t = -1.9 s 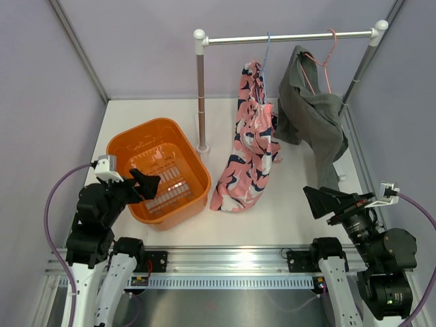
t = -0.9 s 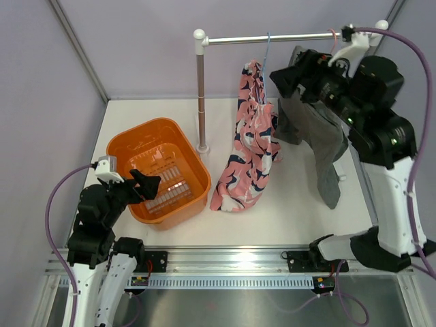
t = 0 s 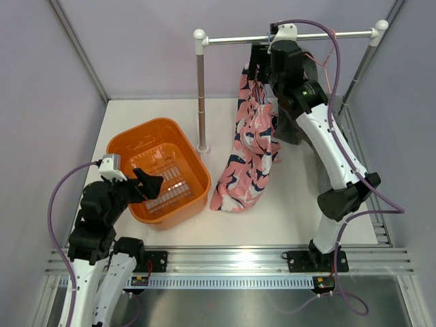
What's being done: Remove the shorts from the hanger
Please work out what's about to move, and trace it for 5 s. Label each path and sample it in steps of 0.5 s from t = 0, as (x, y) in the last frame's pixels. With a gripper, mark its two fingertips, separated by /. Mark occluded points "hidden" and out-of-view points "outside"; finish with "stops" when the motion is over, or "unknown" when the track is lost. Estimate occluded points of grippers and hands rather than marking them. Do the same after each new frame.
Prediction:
pink patterned shorts: (249, 148) (245, 146) (247, 150) (247, 151) (244, 150) (244, 149) (248, 146) (250, 146) (250, 146) (250, 150) (258, 155)
blue wire hanger: (262, 83) (262, 85) (264, 83) (264, 82) (260, 85) (260, 86) (264, 84) (267, 82) (266, 82) (265, 84) (271, 91)
robot's right gripper: (252, 66)/(274, 66) (258, 69)/(269, 69) (260, 64)/(272, 64) (261, 62)/(273, 61) (256, 67)/(267, 66) (253, 68)/(270, 66) (257, 68)/(281, 68) (264, 63)/(280, 64) (262, 68)/(272, 69) (266, 68)/(267, 68) (277, 66)/(278, 66)

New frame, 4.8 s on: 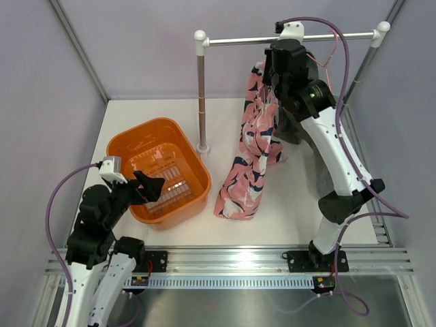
pink patterned shorts: (253, 150) (268, 166) (280, 191) (286, 212) (287, 212) (289, 213) (290, 214) (290, 214) (292, 233) (288, 247) (221, 160)
blue wire hanger: (269, 82) (276, 108) (285, 140) (291, 164) (292, 165) (296, 165) (299, 165) (302, 164) (300, 165) (298, 151) (301, 144)
robot's left gripper: (142, 180)/(163, 178) (141, 180)/(163, 178) (149, 174)/(169, 174) (213, 155)/(238, 164) (242, 151)/(270, 158) (248, 153)/(267, 158) (255, 141)/(255, 141) (250, 135)/(250, 135) (271, 172)/(271, 172) (280, 214)/(280, 214) (197, 79)/(197, 79)
robot's right gripper: (271, 67)/(272, 67) (284, 77)/(284, 77) (287, 148)/(288, 148) (287, 152)/(288, 152) (289, 153)/(290, 153) (295, 153)/(296, 153) (298, 157)/(299, 157) (302, 160)/(302, 160) (303, 155)/(304, 155) (295, 127)/(295, 127) (307, 121)/(308, 121)

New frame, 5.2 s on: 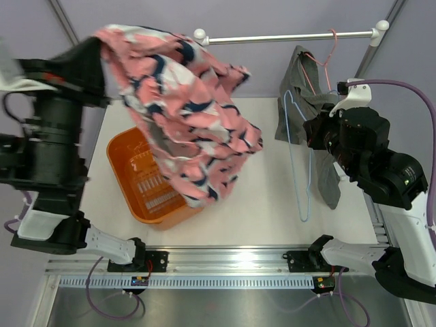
pink patterned shorts: (187, 114) (168, 141) (159, 162) (161, 168) (164, 174) stops
blue wire hanger: (303, 144) (304, 149) (302, 152) (292, 150) (282, 149) (269, 119) (255, 93) (252, 84) (250, 82) (253, 84) (254, 85)
robot's left gripper: (97, 38)/(97, 38) (120, 85)/(120, 85) (149, 113)/(149, 113) (142, 163)/(143, 162) (135, 173)/(153, 159) (145, 176)/(165, 170) (149, 180)/(168, 180) (150, 181)/(170, 181) stops
robot's right gripper: (307, 123)/(308, 123) (308, 126)/(309, 126) (307, 131)/(308, 131) (297, 135)/(297, 135) (277, 131)/(278, 131) (259, 101)/(260, 101) (247, 75)/(247, 75) (246, 59)/(247, 59) (241, 64)/(242, 64) (238, 67)/(245, 65) (256, 70)/(273, 67)

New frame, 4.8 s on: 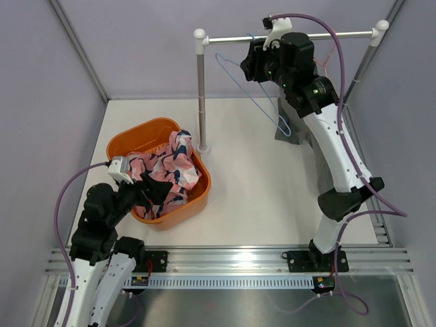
grey shorts: (312, 121) (312, 121) (312, 121) (312, 121) (311, 121) (310, 121) (309, 121) (309, 120) (308, 123) (304, 136) (298, 157)
pink wire hanger: (320, 76) (320, 76) (320, 76) (320, 76) (319, 76) (318, 76) (317, 75) (318, 74) (319, 81) (316, 100) (310, 122)
robot's right gripper: (242, 65)/(254, 62) (298, 54)/(319, 55) (313, 57)/(332, 60) (315, 54)/(329, 57) (318, 55)/(328, 57) (317, 59)/(324, 61) (318, 61)/(321, 62) (321, 60)/(322, 60) (324, 63)/(325, 63) (320, 87)/(321, 87) (326, 79)/(327, 79)

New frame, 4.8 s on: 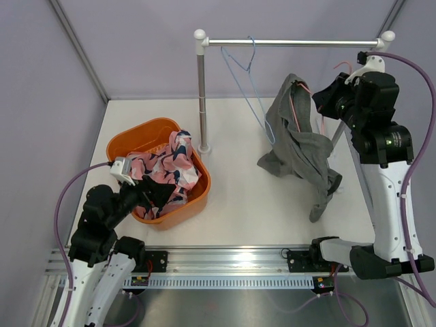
grey shorts: (300, 146) (293, 179) (286, 212) (275, 227) (264, 233) (265, 233) (268, 232) (264, 227) (268, 244) (264, 243) (193, 187)
pink wire hanger: (314, 112) (303, 141) (291, 169) (260, 199) (248, 201) (254, 196) (263, 190) (266, 186) (271, 184) (282, 162) (287, 162)
robot's left gripper: (156, 182)/(175, 184) (157, 183)/(176, 186) (159, 183)/(177, 186) (171, 187)/(187, 193) (202, 191)/(223, 202) (208, 176)/(229, 183) (228, 160)/(228, 160) (219, 150)/(219, 150) (258, 208)/(258, 208) (249, 204)/(249, 204) (119, 58)/(119, 58)
robot's right gripper: (316, 96)/(317, 96) (331, 74)/(331, 74) (299, 149)/(300, 149) (254, 192)/(254, 192) (243, 189)/(244, 188) (251, 188)/(252, 188) (259, 184)/(260, 184) (269, 181)/(269, 181) (269, 176)/(270, 175) (284, 141)/(285, 141) (292, 143)/(293, 143)

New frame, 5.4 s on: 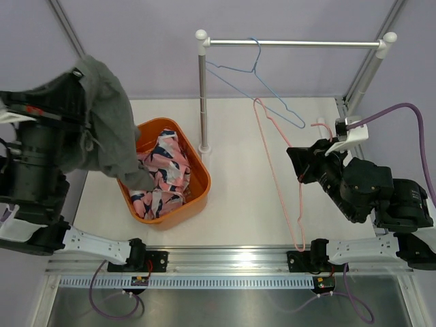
grey shorts: (104, 126) (167, 162) (165, 160) (170, 172) (170, 176) (169, 175) stops
pink wire hanger: (287, 167) (292, 171) (298, 177) (305, 181) (313, 165) (306, 135) (291, 105) (283, 86) (281, 82) (283, 87) (294, 87)
robot's left gripper: (80, 68)/(80, 68) (147, 91)/(147, 91) (113, 99)/(113, 99) (145, 175)/(154, 168) (138, 153)/(156, 140) (153, 157)/(172, 154) (157, 185)/(176, 186) stops
robot's right gripper: (289, 148)/(289, 148) (292, 153)/(292, 153) (296, 158)/(297, 158) (301, 164)/(301, 164) (324, 148)/(324, 148) (313, 117)/(313, 117) (292, 81)/(292, 81) (282, 67)/(282, 67) (279, 63)/(280, 63) (279, 70)/(280, 70) (282, 71)/(302, 72)

